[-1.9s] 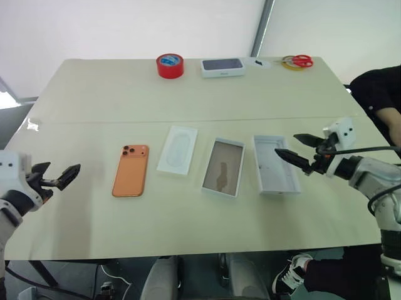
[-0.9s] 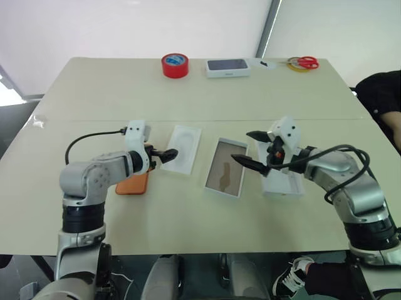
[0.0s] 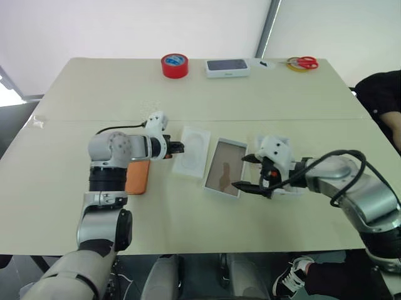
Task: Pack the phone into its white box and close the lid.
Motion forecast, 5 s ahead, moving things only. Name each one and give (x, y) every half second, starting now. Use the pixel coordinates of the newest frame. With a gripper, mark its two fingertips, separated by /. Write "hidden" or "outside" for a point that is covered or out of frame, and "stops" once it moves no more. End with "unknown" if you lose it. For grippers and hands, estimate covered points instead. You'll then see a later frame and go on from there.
white insert tray: (192, 152) (180, 145) (167, 139) (168, 139) (172, 140) (184, 151) (189, 157) (184, 155) (185, 157) stops
white box base with brown interior: (224, 168) (226, 167) (227, 166) (212, 163) (196, 160) (189, 159) stops
left gripper: (184, 147)/(182, 150) (171, 140)/(170, 143) (158, 133)/(156, 137) (158, 134)/(156, 138) (162, 136)/(160, 140) (174, 146)/(173, 151) (177, 152)/(178, 157) (183, 147)/(176, 153) (173, 138)/(162, 143) (131, 164)/(111, 156) (130, 177)/(110, 167)
right gripper: (231, 184)/(241, 159) (223, 188)/(231, 165) (217, 190)/(224, 171) (211, 183)/(216, 163) (206, 176)/(209, 154) (212, 174)/(216, 152) (218, 174)/(222, 153) (215, 173)/(220, 152) (202, 152)/(205, 146) (178, 143)/(180, 141) (177, 146)/(179, 144)

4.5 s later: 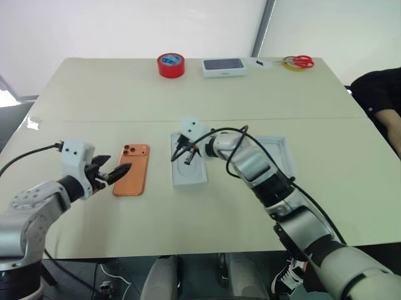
orange phone: (132, 170) (132, 170) (132, 170) (133, 170) (136, 167) (138, 164) (138, 163) (146, 161) (164, 156) (182, 151) (185, 153)
left gripper: (131, 164)/(111, 156) (130, 177)/(110, 167) (134, 173)/(115, 171) (139, 169)/(122, 174) (141, 167)/(128, 172) (143, 164)/(135, 169) (141, 162)/(137, 167) (147, 159)/(144, 163) (163, 154)/(159, 160) (179, 150)/(175, 156) (183, 148)/(176, 154)
right gripper: (178, 143)/(180, 141) (177, 146)/(179, 144) (157, 163)/(159, 160) (142, 176)/(143, 172) (143, 175)/(144, 172) (144, 174)/(145, 171) (145, 176)/(146, 172) (161, 170)/(162, 168) (196, 156)/(197, 153) (232, 141)/(232, 139) (232, 143)/(233, 141)

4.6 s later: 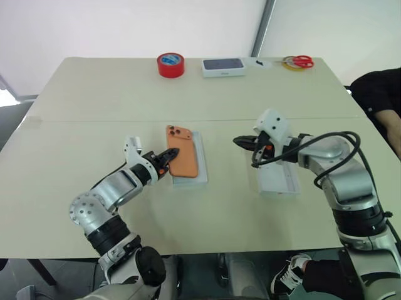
orange phone: (182, 151) (185, 153) (188, 155) (190, 156) (191, 156) (193, 157) (222, 163) (247, 174) stops
white box base with brown interior: (189, 159) (189, 159) (189, 159) (189, 159) (190, 159) (193, 159) (222, 165) (247, 176) stops
white box lid with orange phone picture: (276, 165) (276, 165) (276, 165) (276, 165) (276, 165) (276, 165) (281, 166) (286, 169) (289, 169) (291, 168) (293, 164)
left gripper: (179, 149)/(175, 155) (183, 147)/(176, 154) (188, 145)/(177, 153) (189, 139)/(182, 136) (162, 150)/(158, 151) (177, 161)/(175, 163) (205, 165)/(204, 167) (228, 176)/(227, 178) (219, 175)/(217, 177) (202, 172)/(200, 174) (206, 185)/(206, 187)
right gripper: (233, 141)/(234, 139) (232, 143)/(233, 141) (231, 145)/(232, 143) (231, 146)/(232, 144) (220, 150)/(222, 148) (206, 157)/(207, 154) (235, 164)/(236, 161) (257, 174)/(258, 171) (261, 174)/(263, 171) (267, 173)/(269, 171) (270, 167)/(272, 166)

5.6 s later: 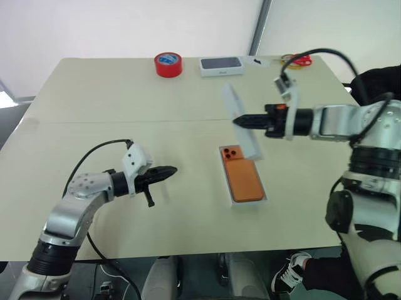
white box lid with orange phone picture: (241, 122) (224, 145) (221, 164) (231, 164) (232, 164) (238, 167) (247, 172) (251, 175) stops
left gripper: (177, 168)/(176, 170) (193, 166)/(191, 168) (212, 165)/(211, 167) (232, 166)/(231, 167) (206, 154)/(205, 156) (217, 165)/(217, 167) (226, 170)/(225, 172) (231, 172)/(230, 174) (229, 154)/(228, 156) (224, 143)/(223, 145) (215, 140)/(214, 142)
right gripper: (232, 121)/(235, 120) (222, 139)/(225, 137) (226, 152)/(227, 151) (261, 148)/(263, 146) (257, 152)/(259, 150) (255, 158)/(256, 155) (262, 165)/(264, 162) (268, 171)/(269, 169) (272, 166)/(274, 163) (273, 163)/(274, 160) (268, 163)/(269, 160)

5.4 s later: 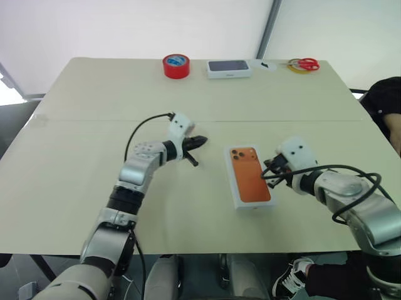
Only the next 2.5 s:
left gripper: (207, 138)/(206, 140) (186, 123)/(185, 125) (176, 112)/(175, 114) (160, 119)/(161, 121) (129, 135)/(129, 136) (106, 143)/(107, 145)
right gripper: (264, 163)/(265, 161) (271, 150)/(272, 148) (274, 146)/(274, 143) (276, 142)/(277, 140) (282, 141)/(284, 139) (293, 144)/(294, 142)

